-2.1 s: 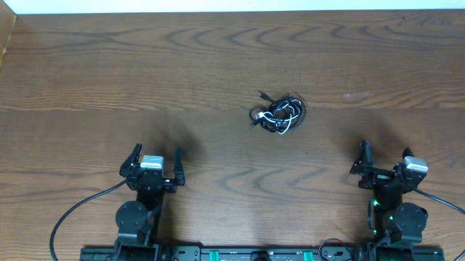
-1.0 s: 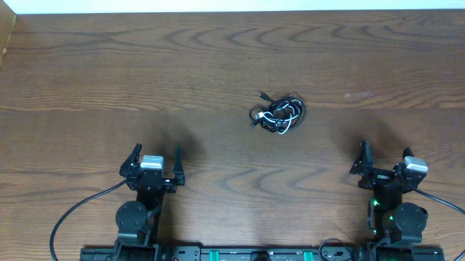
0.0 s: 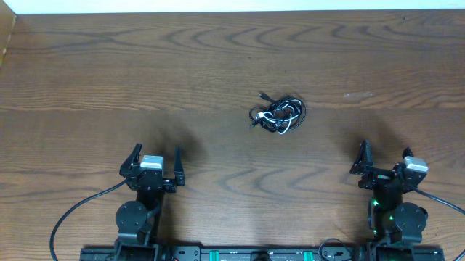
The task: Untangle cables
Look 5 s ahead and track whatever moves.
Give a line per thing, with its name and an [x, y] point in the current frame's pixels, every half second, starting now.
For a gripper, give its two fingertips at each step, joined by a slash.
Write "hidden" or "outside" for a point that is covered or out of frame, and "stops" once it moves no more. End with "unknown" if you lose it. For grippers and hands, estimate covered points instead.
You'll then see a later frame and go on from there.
robot's left gripper: [141, 145]/[178, 149] [141, 146]/[178, 149] [141, 146]/[177, 148] [140, 137]/[176, 139] [141, 136]/[177, 138] [141, 134]/[178, 137] [139, 128]/[176, 131] [142, 130]/[179, 134] [147, 123]/[183, 127] [150, 109]/[185, 112] [166, 114]/[199, 120]

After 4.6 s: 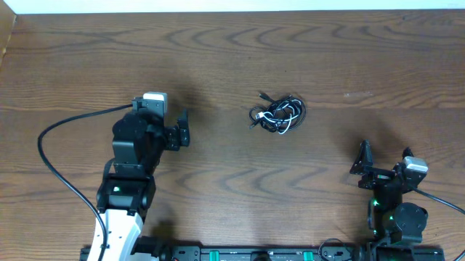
robot's left gripper: [151, 108]/[186, 112] [166, 115]/[199, 121] [167, 115]/[200, 120] [168, 116]/[201, 121] [161, 121]/[196, 122] [174, 123]/[207, 120] [234, 101]/[265, 93] [262, 127]/[288, 108] [271, 129]/[281, 108] [271, 127]/[272, 125] [262, 113]/[264, 113]

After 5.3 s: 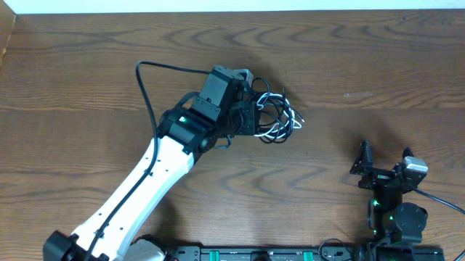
black cable: [273, 115] [272, 117] [271, 115] [271, 118] [285, 143] [290, 148] [293, 150] [303, 158] [309, 171] [280, 145] [254, 124]
white cable: [277, 117] [274, 119] [272, 117] [273, 121] [286, 145] [292, 150] [295, 152] [306, 160] [313, 170] [288, 145] [260, 124]
robot's left gripper: [256, 115]/[258, 115] [254, 118]/[256, 118] [254, 118]/[256, 118] [252, 120]/[254, 119] [268, 148]/[270, 147] [273, 150]/[274, 149] [274, 151]/[275, 150] [287, 160]/[289, 159] [294, 170]/[296, 169] [261, 132]/[262, 131] [241, 121]/[243, 120]
robot's right gripper: [364, 142]/[403, 149] [361, 142]/[400, 148] [336, 149]/[350, 150] [321, 163]/[319, 168] [326, 158]/[328, 160] [325, 159]/[328, 160] [325, 159]/[327, 160] [329, 157]/[330, 157] [338, 151]/[338, 151] [343, 155]/[343, 155] [334, 157]/[335, 158]

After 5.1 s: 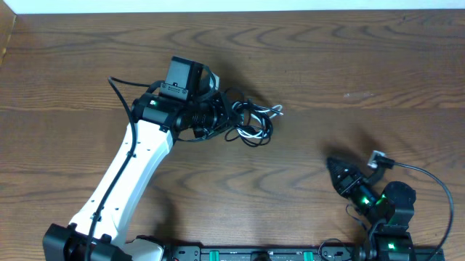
black cable: [251, 121] [262, 128] [275, 138] [291, 138] [306, 148] [319, 150] [312, 150] [309, 156] [302, 162] [288, 176] [281, 164]
white cable: [256, 121] [264, 126] [277, 135] [294, 137] [308, 147] [323, 146] [317, 147] [311, 152] [304, 157] [290, 170] [283, 165]
robot's left gripper: [239, 121]/[241, 120] [251, 125]/[253, 124] [268, 134]/[269, 133] [282, 134]/[284, 133] [299, 148]/[301, 148] [307, 160]/[309, 160] [288, 151]/[290, 151] [244, 121]/[267, 119] [262, 132]/[282, 152] [274, 139]/[289, 163] [286, 160]/[287, 161]
robot's right gripper: [329, 159]/[331, 160] [308, 168]/[314, 176] [314, 162]/[311, 170] [316, 158]/[311, 168] [312, 155]/[308, 165] [317, 159]/[317, 160] [315, 160]/[315, 160] [320, 163]/[320, 163] [313, 166]/[313, 166] [300, 177]/[300, 177] [295, 182]/[295, 182]

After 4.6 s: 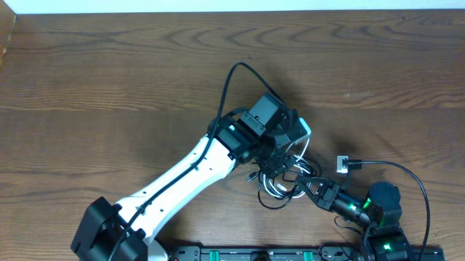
black cable: [284, 180] [279, 159] [275, 138] [270, 117] [272, 131] [273, 157] [284, 167] [294, 181] [298, 194] [290, 191] [292, 190]
white cable: [286, 174] [282, 162] [278, 149] [274, 137] [269, 137] [269, 157] [282, 165] [291, 176] [294, 185] [282, 180] [284, 179]
robot's left gripper: [278, 142]/[291, 166] [285, 159]/[286, 160] [280, 130]/[282, 131] [243, 102]/[245, 102] [253, 107]/[254, 108] [259, 138]/[260, 139] [277, 147]/[277, 148] [285, 155]/[285, 156] [293, 170]/[294, 172] [282, 165]/[283, 166] [284, 165]/[285, 167]
robot's right gripper: [297, 179]/[297, 179] [295, 182]/[295, 182] [301, 176]/[301, 176] [304, 173]/[304, 173] [304, 169]/[312, 173] [302, 163]/[306, 166] [311, 152]/[307, 162] [316, 146]/[311, 157] [320, 149]/[320, 149] [325, 147]/[325, 151] [316, 152]/[318, 155]

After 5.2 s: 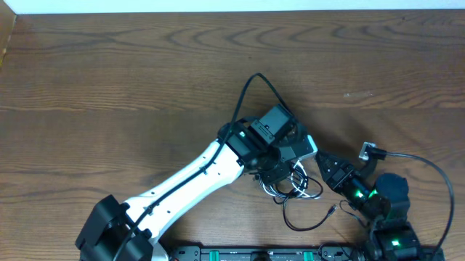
black cable: [294, 191] [290, 190] [287, 190] [283, 190] [282, 188] [281, 186] [281, 184] [280, 184] [280, 185] [282, 182] [283, 177]
white cable: [286, 181] [283, 181] [281, 181] [278, 181] [278, 179] [277, 177] [277, 177] [277, 177] [277, 178] [282, 172] [283, 169]
robot's left gripper: [287, 168]/[287, 169] [277, 162]/[277, 163] [275, 168]/[275, 169] [278, 170]/[278, 171] [276, 168]/[276, 169] [279, 164]/[280, 165] [281, 165]/[281, 166] stops
robot's right gripper: [317, 154]/[322, 157] [318, 147]/[323, 149] [306, 143]/[318, 147] [294, 152]/[306, 148] [292, 157]/[303, 150] [290, 158]/[301, 151] [290, 157]/[301, 149] [290, 157]/[301, 149] [289, 156]/[301, 148] [295, 148]/[297, 147] [353, 151]/[353, 151]

